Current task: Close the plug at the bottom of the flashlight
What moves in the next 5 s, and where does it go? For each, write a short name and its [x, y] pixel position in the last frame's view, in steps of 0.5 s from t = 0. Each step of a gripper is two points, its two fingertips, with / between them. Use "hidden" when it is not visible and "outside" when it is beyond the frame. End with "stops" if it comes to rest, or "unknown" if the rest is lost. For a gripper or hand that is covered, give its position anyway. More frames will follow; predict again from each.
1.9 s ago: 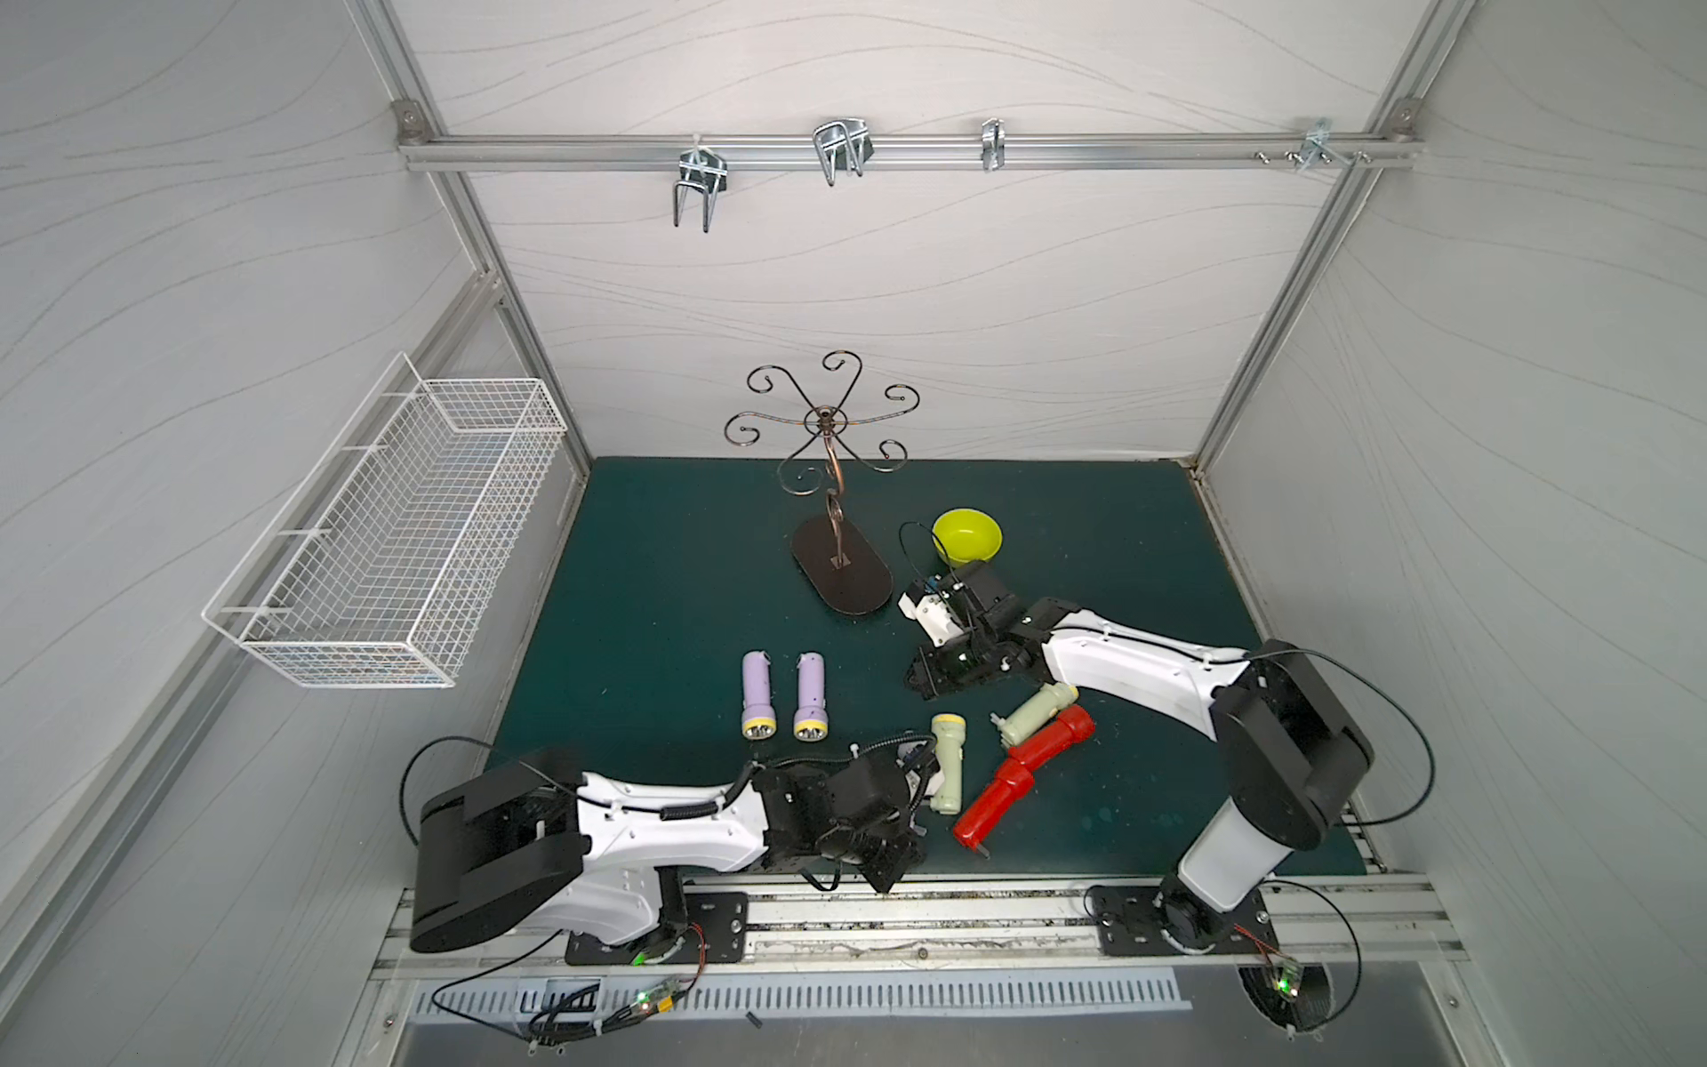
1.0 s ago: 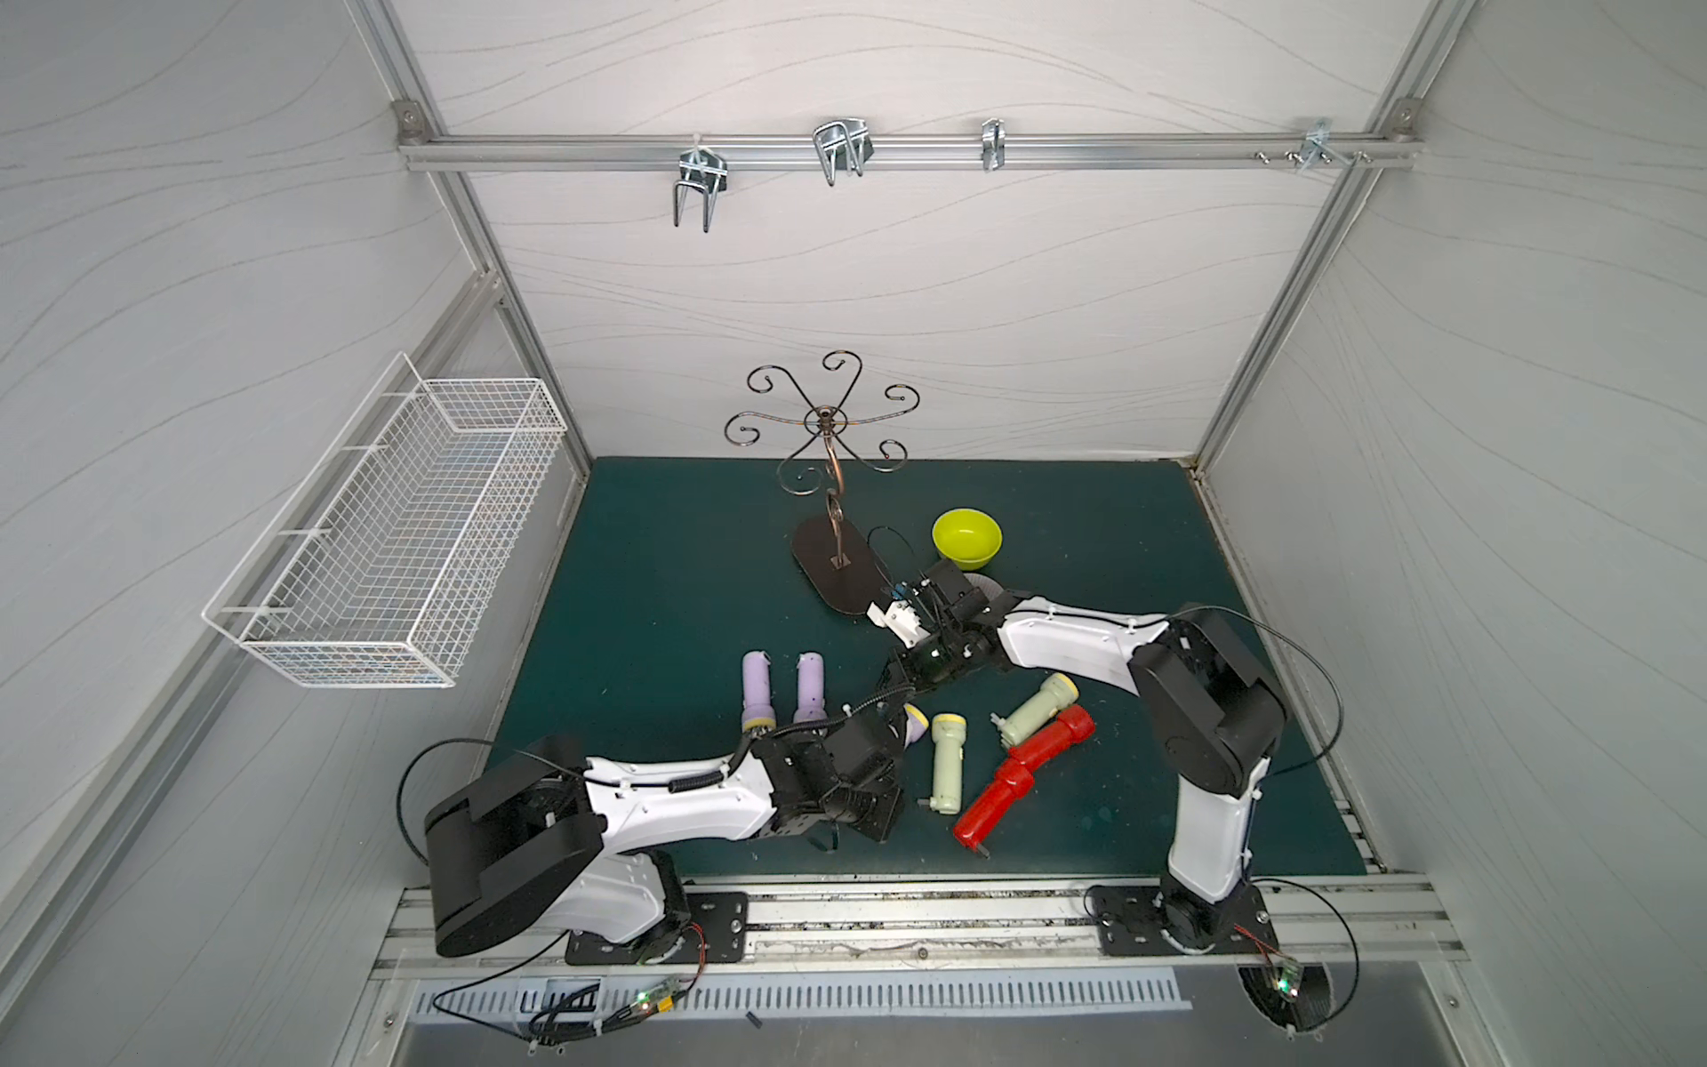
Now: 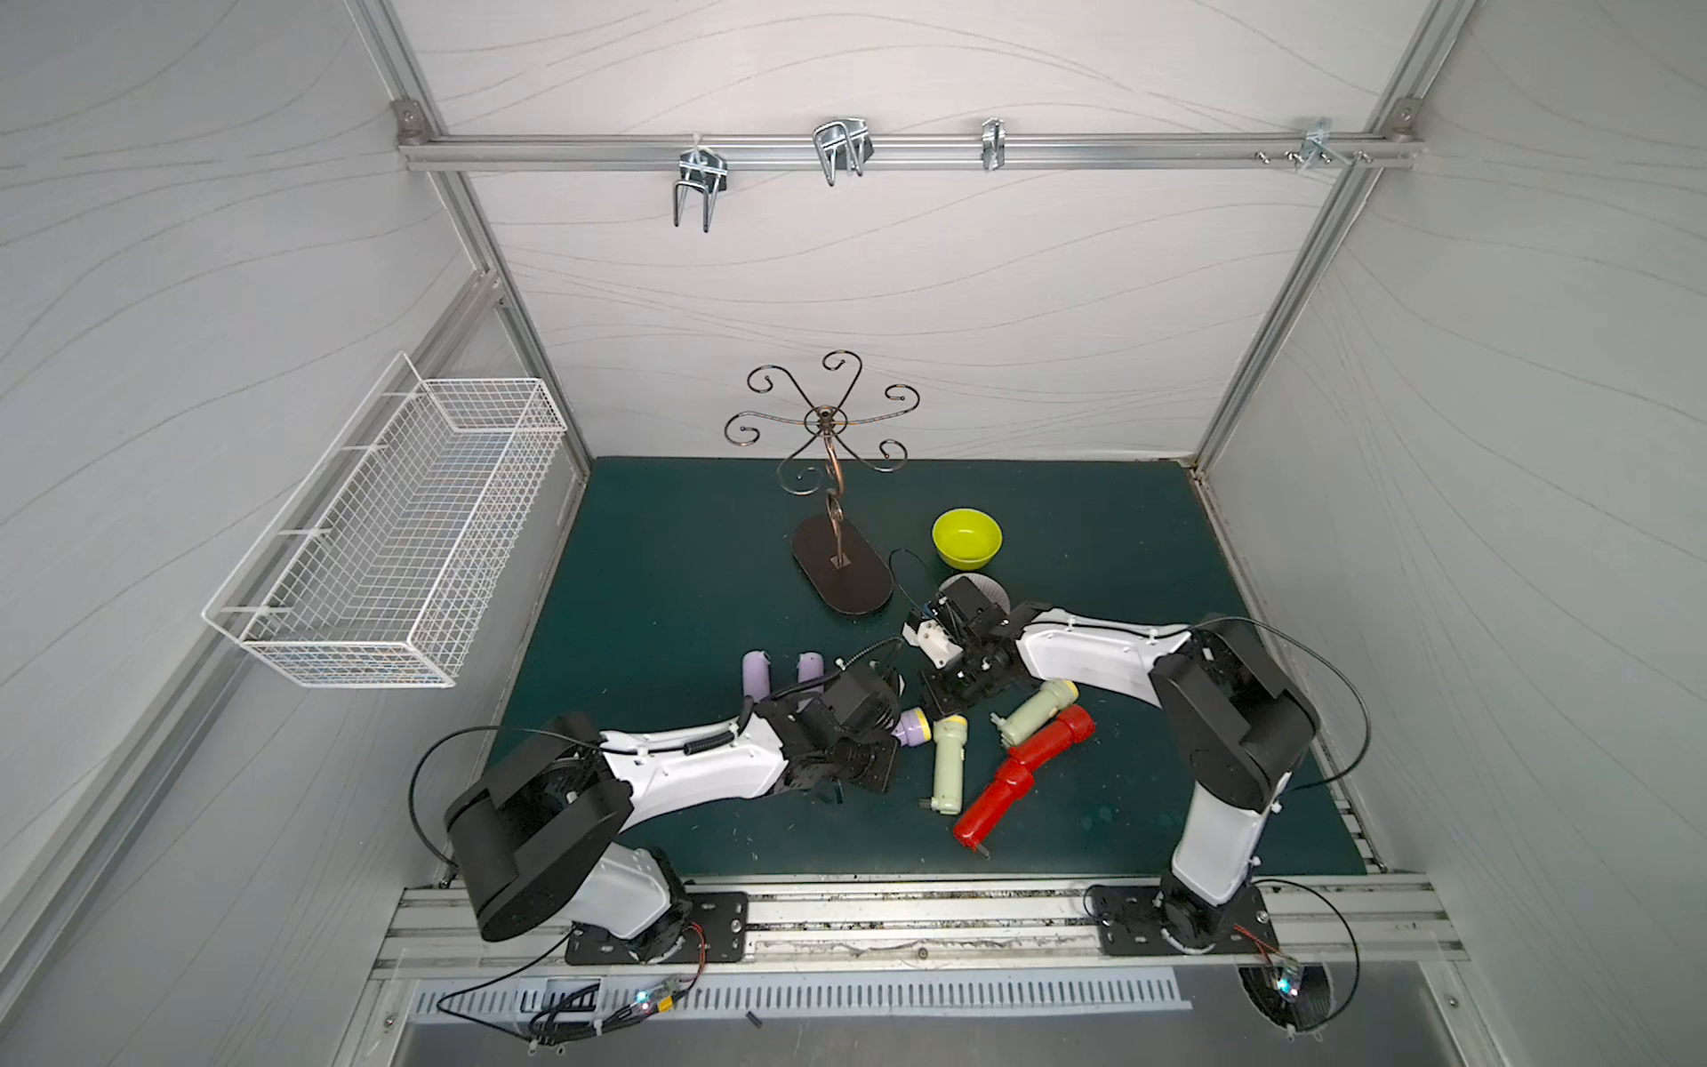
purple flashlight: [886, 736] [886, 737] [888, 738] [887, 734] [886, 729] [885, 726] [884, 726] [883, 726] [885, 711] [920, 688] [915, 672]
left gripper: [891, 763]/[883, 747] [888, 768]/[880, 752] [864, 782]/[857, 766] [864, 757]/[858, 741] [864, 732]/[860, 716] [867, 712]/[862, 697] [883, 712]/[864, 702] [898, 712]/[866, 706] [906, 706]/[869, 698] [928, 702]/[906, 683] [929, 687]/[909, 666]
right gripper: [928, 699]/[936, 707] [923, 689]/[931, 699] [903, 683]/[911, 694] [908, 698]/[916, 709] [913, 713]/[921, 724] [922, 721]/[930, 732] [941, 699]/[950, 710] [961, 677]/[970, 687] [965, 672]/[974, 683] [965, 634]/[971, 644] [950, 628]/[954, 638]

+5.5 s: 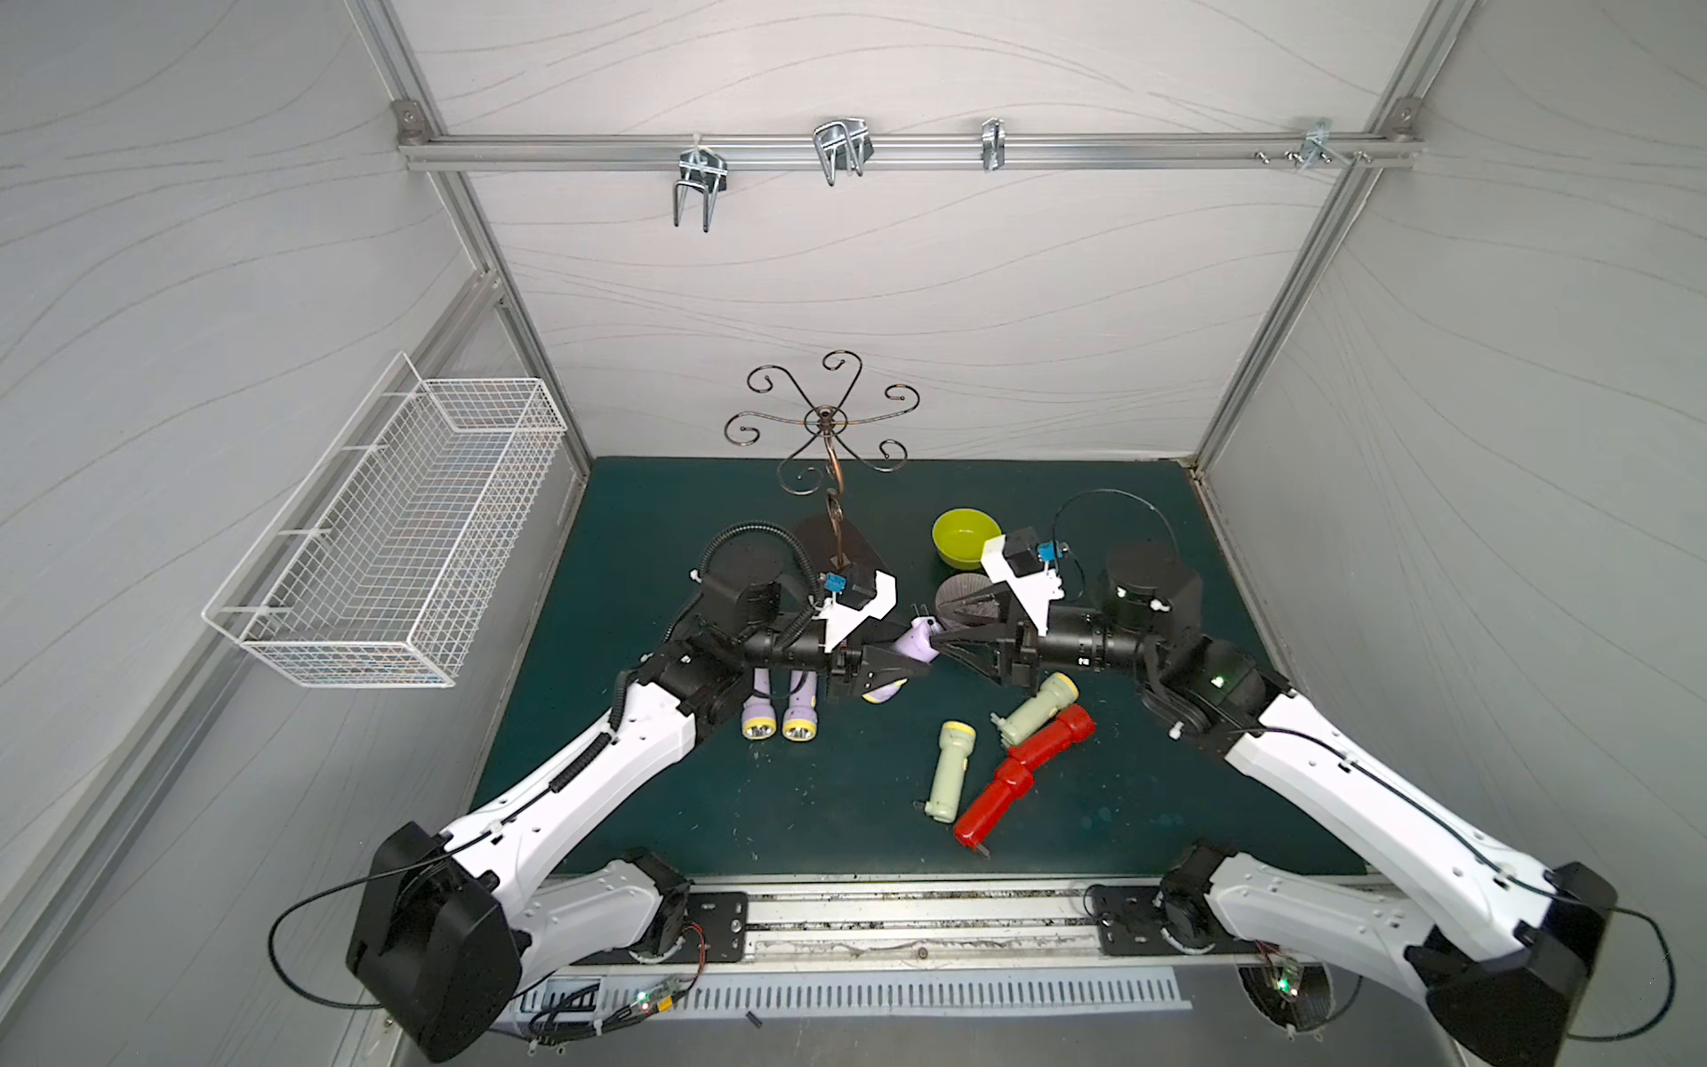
right gripper: [931, 632]/[934, 643] [926, 638]/[929, 648] [906, 659]/[912, 667] [904, 656]/[909, 664] [904, 649]/[909, 657] [902, 643]/[907, 651] [925, 643]/[930, 651] [933, 636]/[936, 650] [917, 613]/[920, 645] [910, 626]/[916, 646] [920, 646]/[926, 656]

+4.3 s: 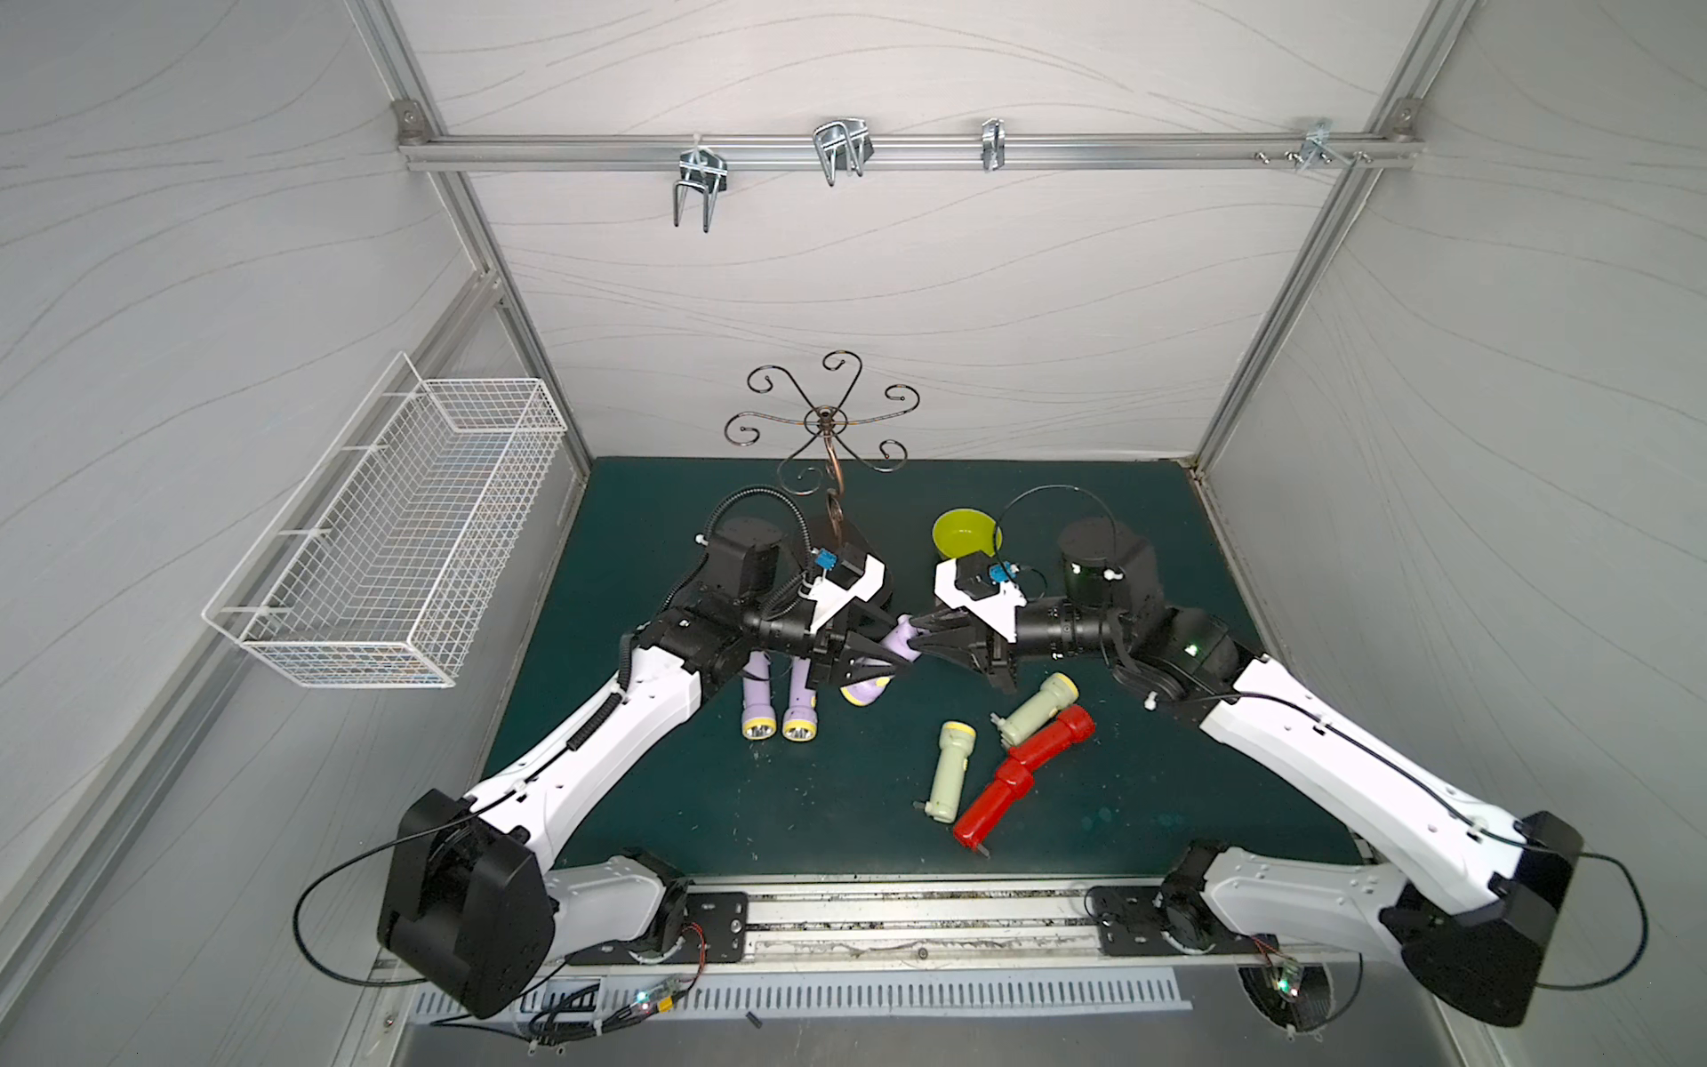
purple flashlight: [883, 659] [887, 647] [885, 638] [856, 667] [848, 696] [848, 698] [848, 699] [848, 699] hidden hidden [848, 699]
left gripper: [901, 667]/[888, 640] [905, 653]/[890, 630] [898, 648]/[875, 632] [870, 678]/[840, 669] [867, 696]/[832, 691] [869, 698]/[830, 693] [865, 684]/[827, 679] [884, 699]/[859, 689] [919, 755]/[907, 739] [935, 797]/[923, 781] [949, 834]/[938, 818]
right gripper: [907, 619]/[912, 643] [917, 639]/[922, 653] [966, 606]/[972, 617] [1000, 589]/[1006, 599] [1006, 590]/[1011, 600] [1006, 588]/[1011, 598] [1004, 587]/[1010, 598] [1012, 586]/[1017, 596] [1009, 602]/[1015, 613] [981, 641]/[988, 652] [955, 678]/[963, 689]

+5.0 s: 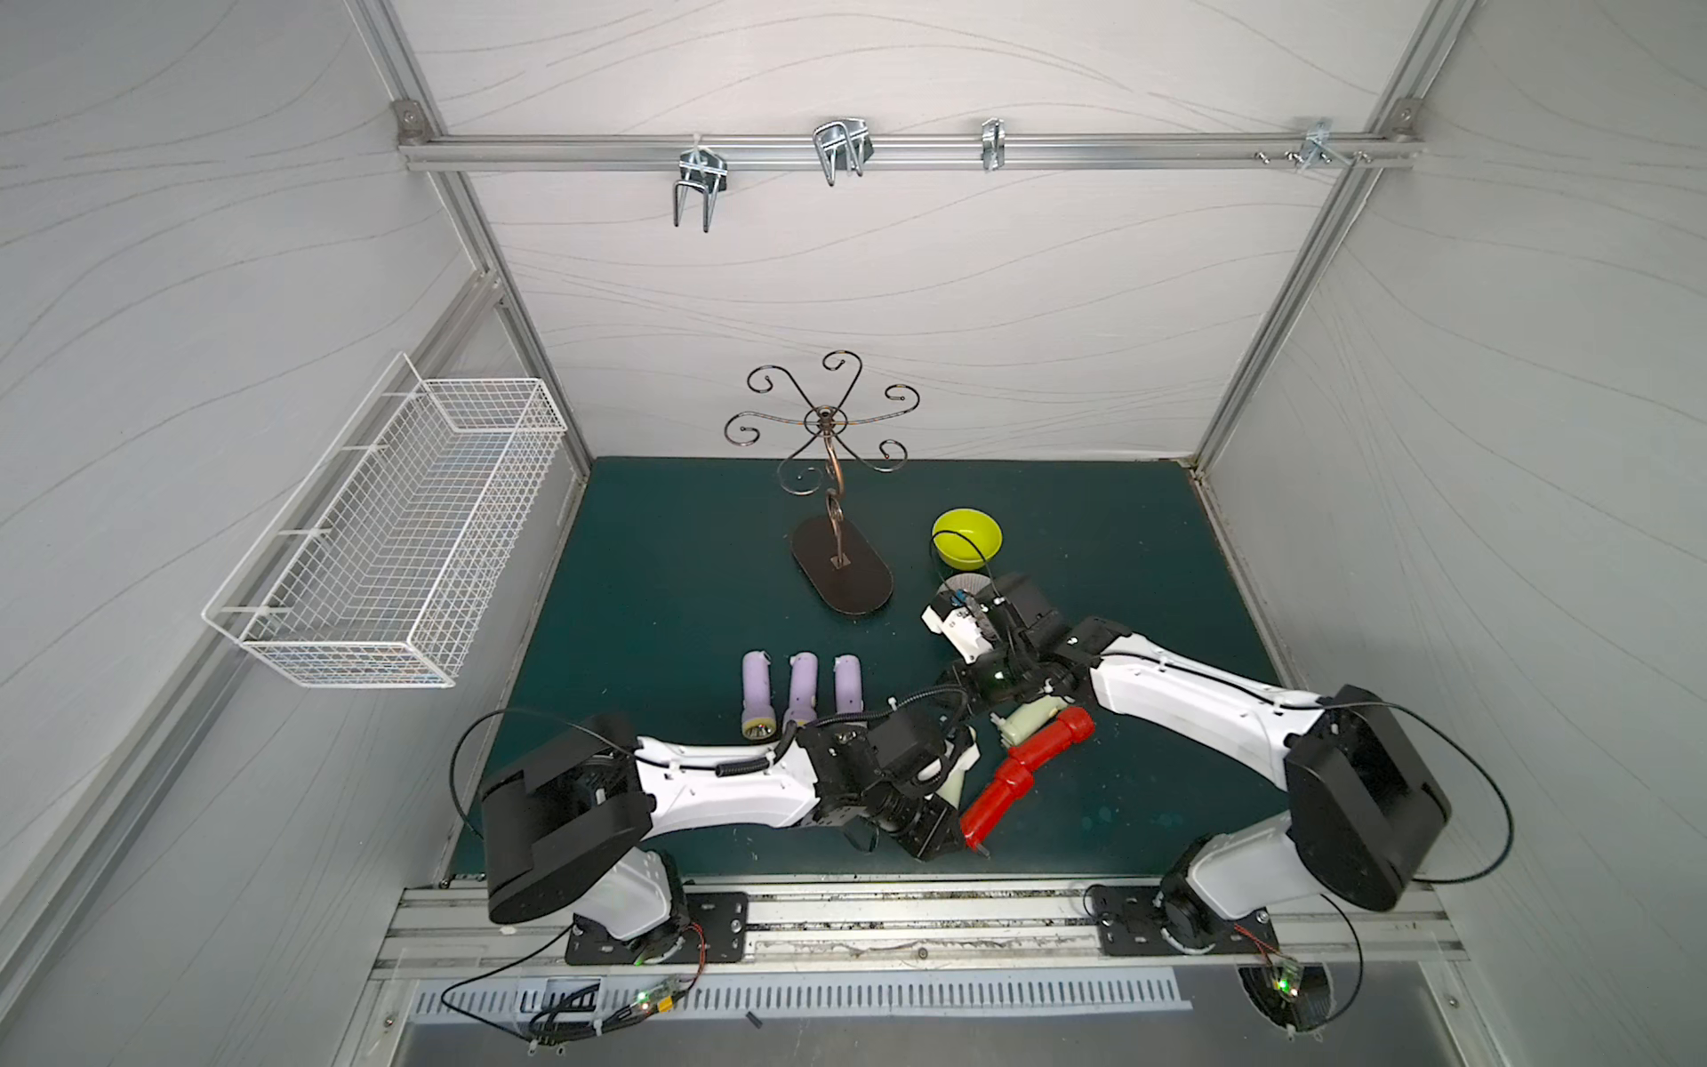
pale green flashlight: [955, 768] [957, 763] [964, 725] [972, 703] [975, 704] [974, 704] [965, 702] [935, 695] stops
left gripper: [950, 835]/[939, 819] [940, 816]/[931, 800] [939, 765]/[931, 749] [946, 735]/[938, 719] [956, 742]/[948, 726] [973, 752]/[964, 736] [975, 747]/[966, 731] [946, 724]/[938, 708] [922, 720]/[916, 704] [905, 717]/[900, 701] [897, 707]/[892, 691]
right gripper: [955, 678]/[963, 688] [949, 691]/[957, 702] [955, 695]/[963, 705] [967, 674]/[975, 686] [988, 642]/[996, 654] [994, 641]/[1002, 651] [991, 654]/[999, 665] [983, 681]/[991, 691] [972, 661]/[980, 672] [962, 651]/[970, 662] [950, 674]/[957, 684]

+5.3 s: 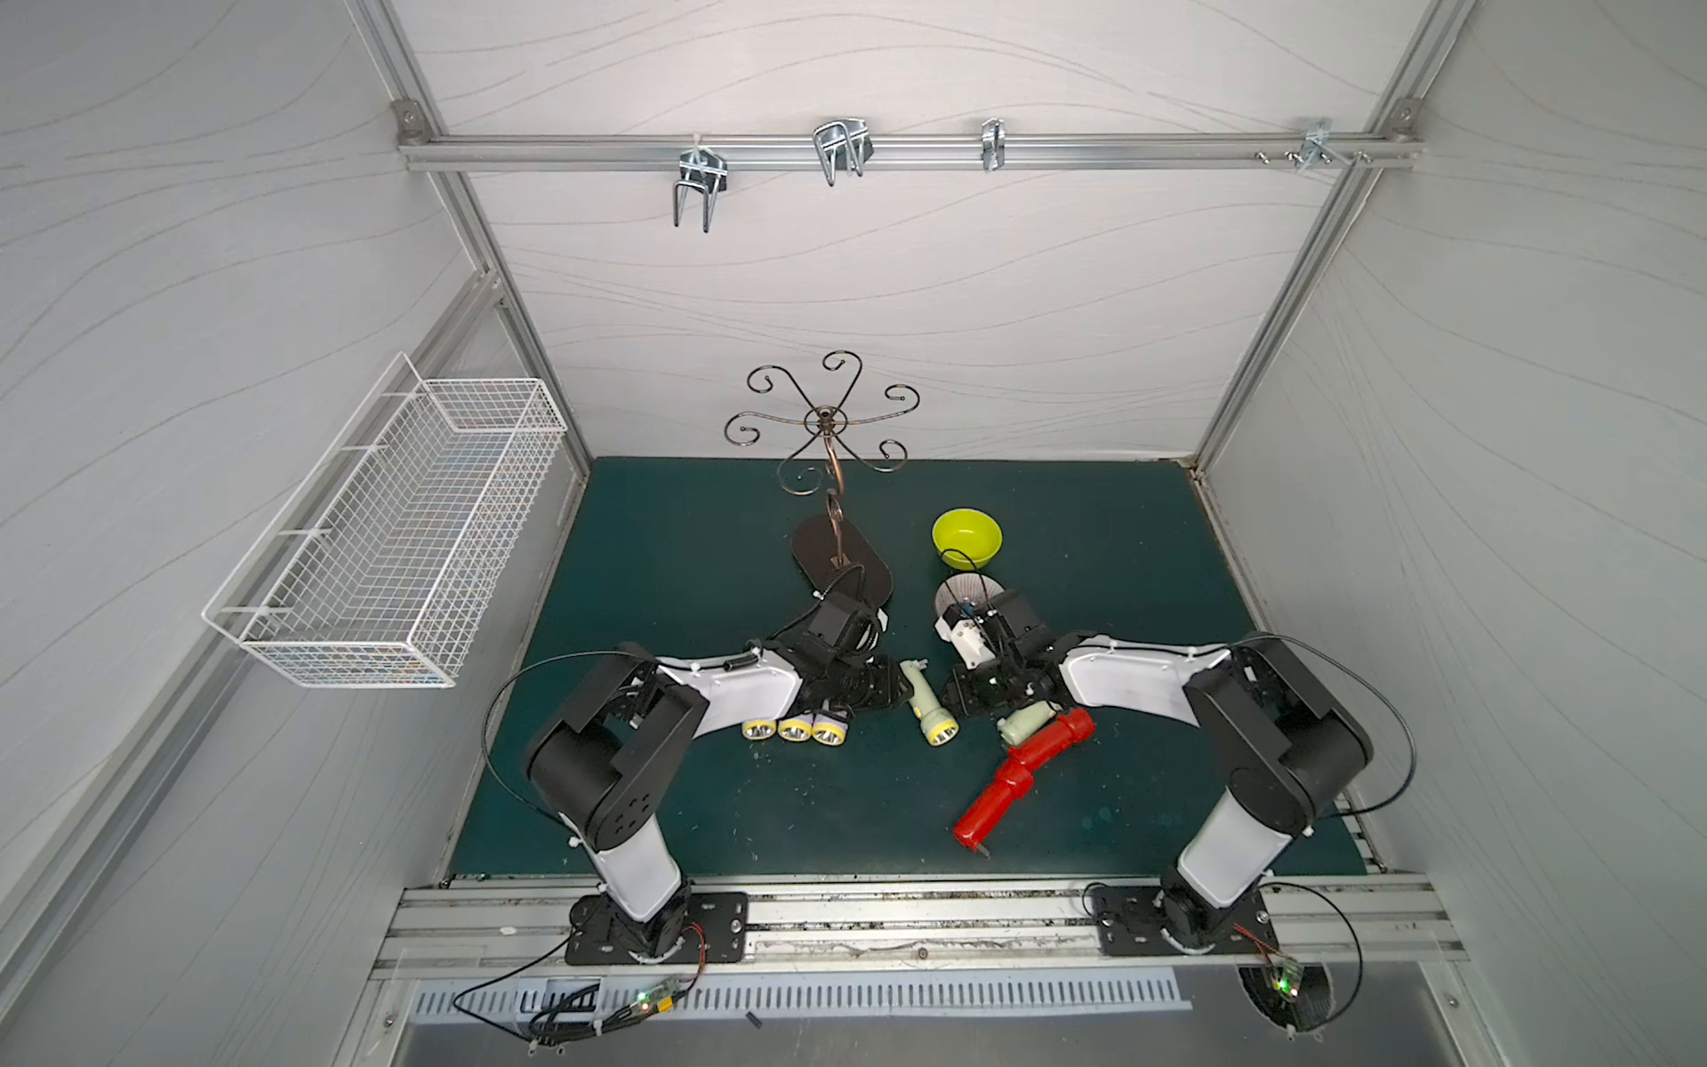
left gripper: [901, 699]/[896, 683] [907, 697]/[900, 681] [919, 695]/[906, 682] [932, 697]/[903, 688] stops
right gripper: [950, 696]/[957, 707] [936, 706]/[944, 716] [932, 708]/[940, 719] [974, 691]/[982, 702] [1009, 677]/[1017, 687] [999, 659]/[1006, 670] [976, 635]/[982, 646] [952, 643]/[958, 662] stops

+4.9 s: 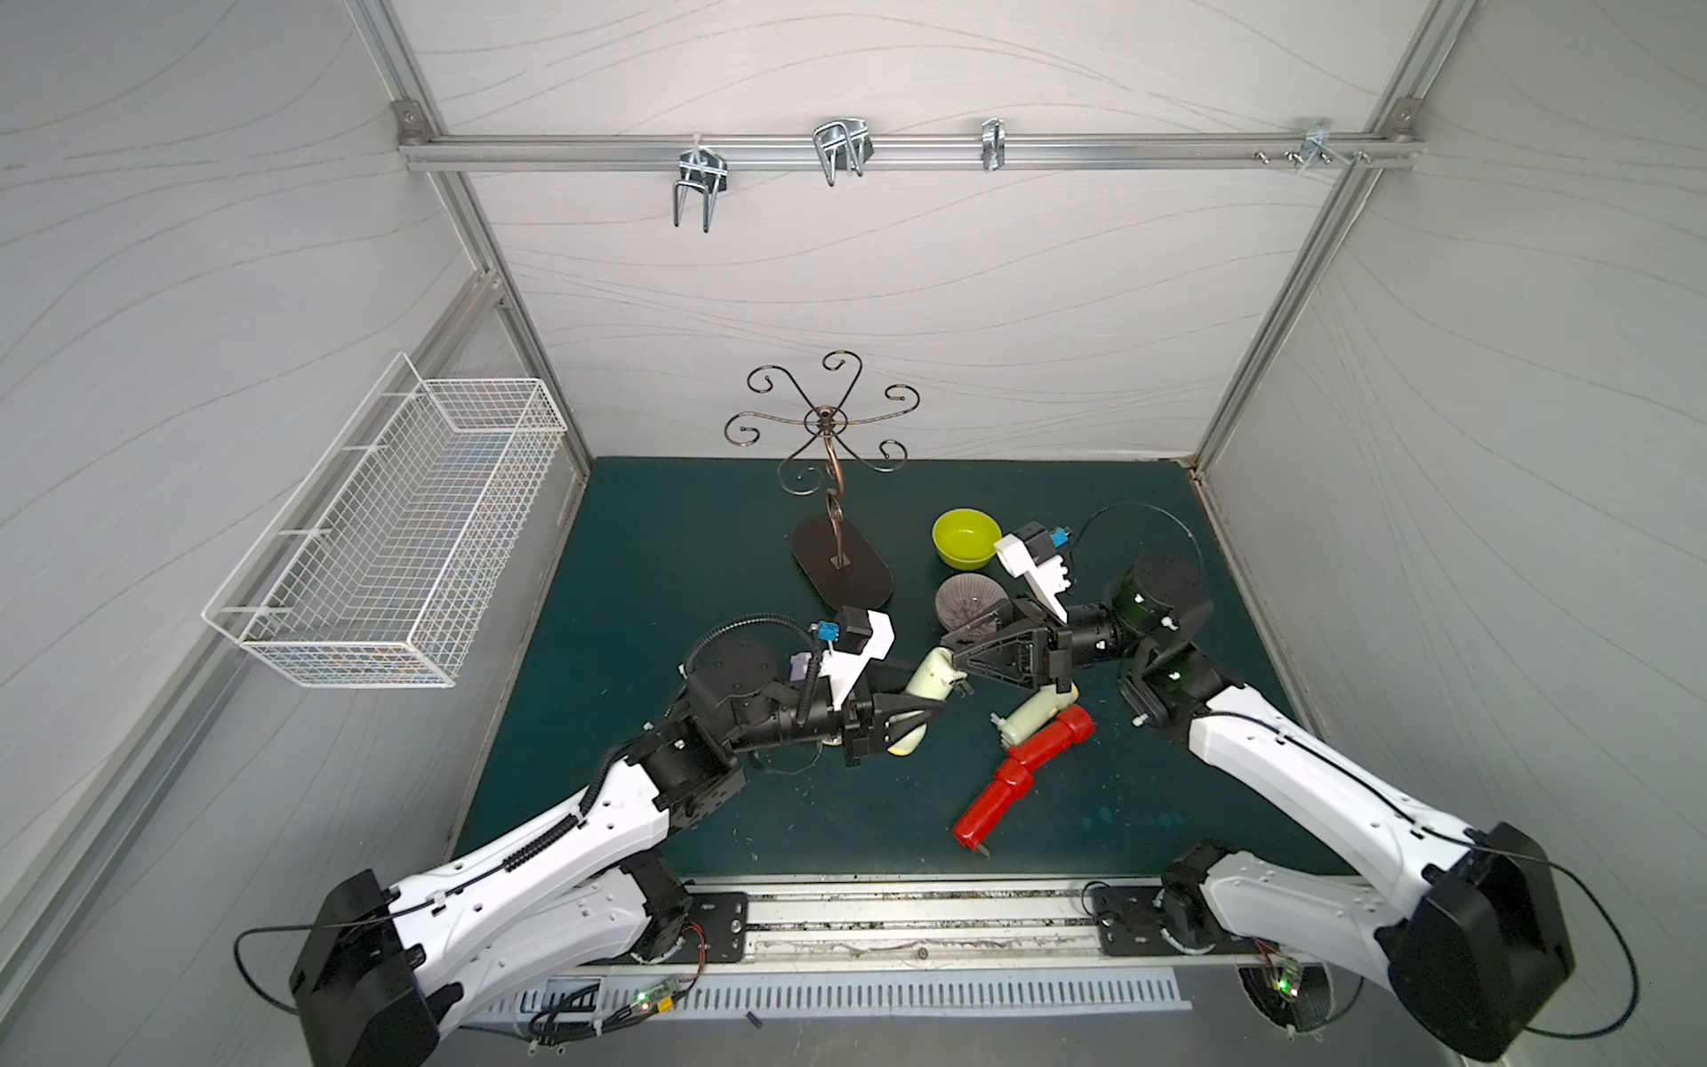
pale green flashlight: [923, 702] [923, 704] [923, 704] [920, 702] [918, 704] [908, 697] [866, 668] [861, 692] [878, 699] stops
left gripper: [939, 707]/[915, 694] [942, 710]/[915, 696] [942, 710]/[915, 696] [938, 707]/[912, 694] [936, 710]/[909, 696] [926, 704]/[899, 691] [880, 681]/[852, 670] [880, 702]/[845, 694] [900, 704]/[862, 699] stops
right gripper: [942, 643]/[952, 664] [942, 643]/[952, 664] [936, 643]/[952, 664] [932, 642]/[948, 663] [929, 638]/[941, 652] [940, 623]/[947, 636] [975, 611]/[990, 629] [1021, 633]/[1029, 646] stops

